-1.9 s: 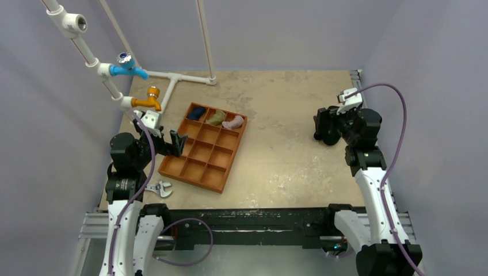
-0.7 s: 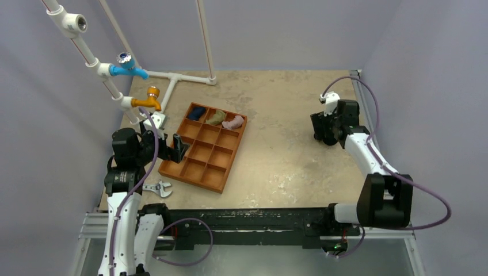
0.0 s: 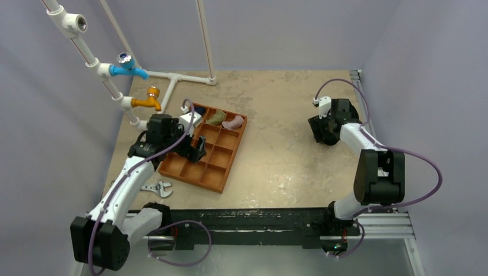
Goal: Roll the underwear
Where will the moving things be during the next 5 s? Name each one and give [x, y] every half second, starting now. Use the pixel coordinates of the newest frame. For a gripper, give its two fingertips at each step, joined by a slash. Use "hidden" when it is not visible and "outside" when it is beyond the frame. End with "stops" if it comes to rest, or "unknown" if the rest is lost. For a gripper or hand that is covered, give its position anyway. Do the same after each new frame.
black underwear with cream waistband: [335, 127] [335, 127] [335, 127] [335, 127] [335, 127] [335, 126] [322, 127] [270, 153] [260, 158] stops
orange compartment tray: [204, 146] [204, 146] [204, 144] [201, 128] [192, 125] [188, 124] stops
robot's left gripper: [190, 141]/[206, 153] [203, 148]/[215, 157] [212, 149]/[215, 151] [207, 134]/[208, 134] [202, 129]/[202, 129] [195, 128]/[201, 128] [193, 118]/[206, 121] [208, 127]/[218, 138] [229, 131]/[238, 139] [236, 122]/[247, 125] [236, 138]/[244, 140]
robot's right gripper: [316, 137]/[330, 131] [318, 133]/[333, 127] [318, 133]/[333, 128] [318, 133]/[333, 128] [317, 135]/[332, 129] [321, 137]/[327, 134] [309, 118]/[309, 118] [288, 132]/[300, 120] [283, 151]/[292, 140] [281, 145]/[290, 134] [281, 145]/[290, 134]

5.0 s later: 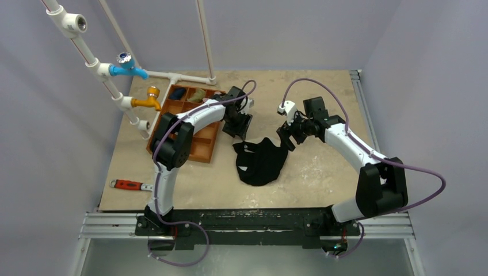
black underwear with cream waistband: [261, 161] [261, 163] [261, 163] [261, 163] [263, 151] [268, 130] [271, 117] [271, 117] [271, 117] [273, 126] [275, 132]
robot's left gripper: [236, 137]/[244, 140] [241, 142]/[241, 142] [247, 129]/[247, 129] [234, 137]/[238, 140] [226, 133]/[230, 137] [220, 126]/[225, 130] [221, 127]/[225, 131] [221, 127]/[225, 131] [221, 128]/[225, 132] [227, 123]/[231, 126] [243, 135]/[246, 139]
robot's right gripper: [281, 145]/[290, 134] [282, 145]/[291, 133] [279, 141]/[289, 130] [265, 143]/[273, 134] [269, 129]/[269, 129] [266, 127]/[273, 114] [278, 129]/[290, 118] [270, 111]/[281, 106] [276, 111]/[276, 111] [273, 107]/[277, 104] [278, 132]/[291, 122]

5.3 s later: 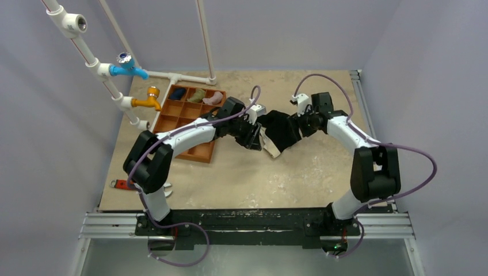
black underwear with cream waistband: [277, 132] [277, 132] [277, 132] [274, 131] [274, 131] [274, 130] [274, 129] [274, 127] [280, 112] [281, 106] [275, 137]
robot's left gripper: [257, 145]/[261, 148] [253, 149]/[258, 152] [250, 146]/[254, 150] [276, 149]/[278, 157] [278, 151]/[279, 158] [276, 151]/[277, 158] [277, 152]/[277, 152] [269, 127]/[269, 127] [267, 120]/[267, 120] [268, 66]/[268, 66] [261, 175]/[261, 180]
robot's right gripper: [291, 137]/[301, 131] [288, 144]/[295, 140] [291, 140]/[291, 140] [289, 136]/[289, 136] [290, 140]/[290, 140] [290, 140]/[290, 140] [292, 139]/[292, 139] [293, 128]/[293, 128] [293, 111]/[293, 111] [297, 70]/[297, 70] [298, 152]/[305, 147]

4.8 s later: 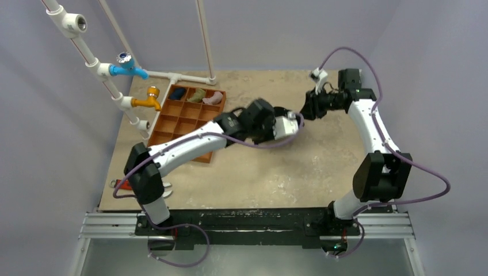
black underwear with cream waistband: [274, 126] [276, 153] [276, 155] [276, 155] [276, 155] [273, 154] [272, 153] [273, 150] [273, 150] [273, 150] [270, 145]
robot's left gripper: [270, 136]/[270, 136] [255, 160]/[257, 169] [241, 130]/[247, 135] [245, 142]/[250, 143] [256, 146]/[260, 146] [257, 146]/[257, 146] [244, 140]/[244, 140] [240, 138]/[245, 139] [256, 116]/[262, 117] [256, 127]/[262, 127] [254, 122]/[254, 122]
robot's right gripper: [298, 116]/[300, 114] [297, 141]/[305, 134] [274, 127]/[282, 120] [273, 125]/[276, 123] [273, 126]/[275, 124] [276, 126]/[276, 126] [289, 126]/[289, 126] [288, 127]/[291, 125] [287, 127]/[290, 125] [287, 128]/[290, 126] [292, 127]/[292, 127]

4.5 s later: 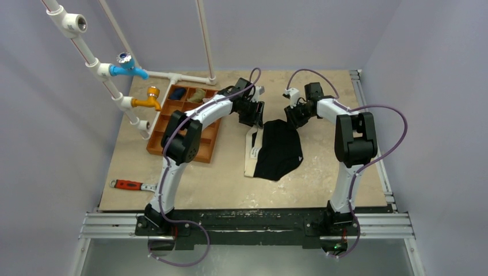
black underwear with cream waistband: [273, 150] [270, 146] [268, 141] stops
robot's left gripper: [255, 126]/[263, 127] [255, 124]/[255, 124] [254, 114]/[255, 114] [249, 114]/[255, 114] [242, 146]/[248, 146] [240, 157]/[245, 157] [239, 160]/[244, 160] [238, 162]/[243, 162] [238, 161]/[244, 161] [246, 166]/[251, 167] [244, 151]/[249, 155]
robot's right gripper: [287, 128]/[290, 126] [291, 127]/[291, 127] [294, 127]/[294, 127] [293, 125]/[298, 121] [285, 125]/[289, 122] [257, 123]/[260, 121] [252, 118]/[254, 117] [251, 115]/[255, 114] [253, 116]/[257, 114] [269, 108]/[275, 104] [281, 116]/[287, 112]

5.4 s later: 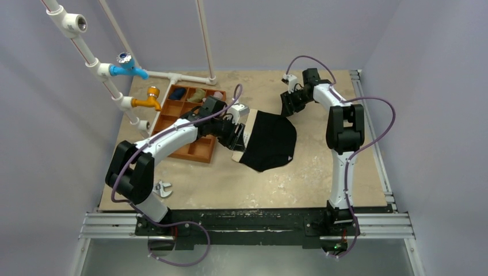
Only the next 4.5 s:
robot's left gripper: [240, 146]/[245, 150] [247, 121]/[253, 123] [254, 118]/[262, 117] [244, 127]/[253, 127] [213, 130]/[223, 137] [186, 128]/[198, 132] [186, 129]/[198, 133] [186, 129]/[198, 133] [187, 130]/[198, 134] [190, 139]/[200, 145]
robot's right gripper: [281, 116]/[286, 113] [278, 119]/[279, 118] [281, 132]/[281, 132] [287, 125]/[293, 121] [261, 143]/[266, 131] [245, 172]/[248, 161] [247, 176]/[250, 165] [248, 178]/[251, 168] [250, 175]/[251, 171] [253, 174]/[253, 174]

